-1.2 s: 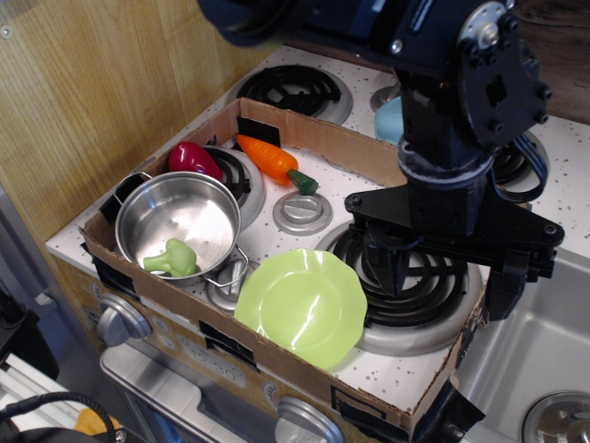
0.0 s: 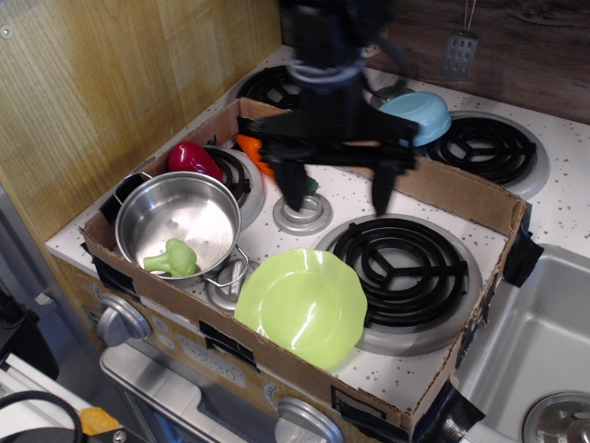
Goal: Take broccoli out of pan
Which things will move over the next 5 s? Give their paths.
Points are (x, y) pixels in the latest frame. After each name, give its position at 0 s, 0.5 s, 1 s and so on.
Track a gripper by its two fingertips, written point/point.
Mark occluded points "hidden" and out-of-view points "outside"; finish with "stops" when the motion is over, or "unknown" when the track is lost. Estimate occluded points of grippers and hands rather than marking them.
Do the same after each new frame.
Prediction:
green toy broccoli: (173, 259) (173, 259) (173, 259) (173, 261) (173, 262) (173, 264) (218, 221) (274, 167) (356, 149) (413, 222) (427, 321)
black robot gripper: (295, 209)/(379, 214) (227, 218)/(306, 224) (160, 226)/(234, 233) (136, 239)/(204, 245) (140, 254)/(204, 257) (145, 269)/(203, 269) (186, 228)/(249, 230) (236, 173)/(307, 179) (314, 156)/(390, 161) (371, 235)/(449, 233) (384, 337)/(466, 330)

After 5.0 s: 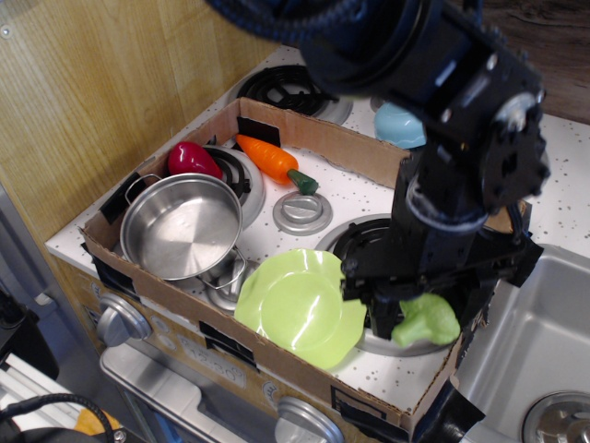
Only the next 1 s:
green toy broccoli: (427, 321) (395, 343) (413, 348)
black robot gripper: (384, 337)/(466, 330) (348, 352)/(428, 338) (345, 309)/(441, 299)

